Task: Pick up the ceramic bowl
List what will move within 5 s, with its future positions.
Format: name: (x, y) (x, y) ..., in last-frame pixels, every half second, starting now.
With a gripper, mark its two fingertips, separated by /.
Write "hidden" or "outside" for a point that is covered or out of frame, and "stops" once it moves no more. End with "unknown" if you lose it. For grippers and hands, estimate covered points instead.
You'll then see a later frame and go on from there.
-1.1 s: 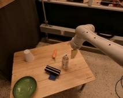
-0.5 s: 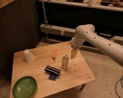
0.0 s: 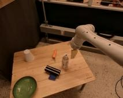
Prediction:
robot's right gripper: (71, 57)/(67, 45) (71, 57)/(67, 45) (71, 57)/(67, 45) (71, 57)/(67, 45) (70, 57)/(67, 45) (64, 61)/(57, 48) (55, 69)/(43, 58) (51, 73)/(37, 65) (48, 75)/(34, 69) (42, 81)/(26, 81) (39, 84)/(24, 84)

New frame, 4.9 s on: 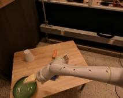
green ceramic bowl: (25, 88) (25, 88) (25, 88) (24, 88) (20, 89) (19, 89) stops
robot's right gripper: (39, 83)/(24, 84) (38, 85)/(24, 85) (37, 85)/(23, 86) (35, 86)/(25, 86) (34, 88)/(28, 88) (36, 87)/(26, 87) (37, 86)/(23, 87) (33, 87)/(23, 88) (33, 88)/(24, 89) (33, 89)/(23, 90) (32, 89)/(23, 90)

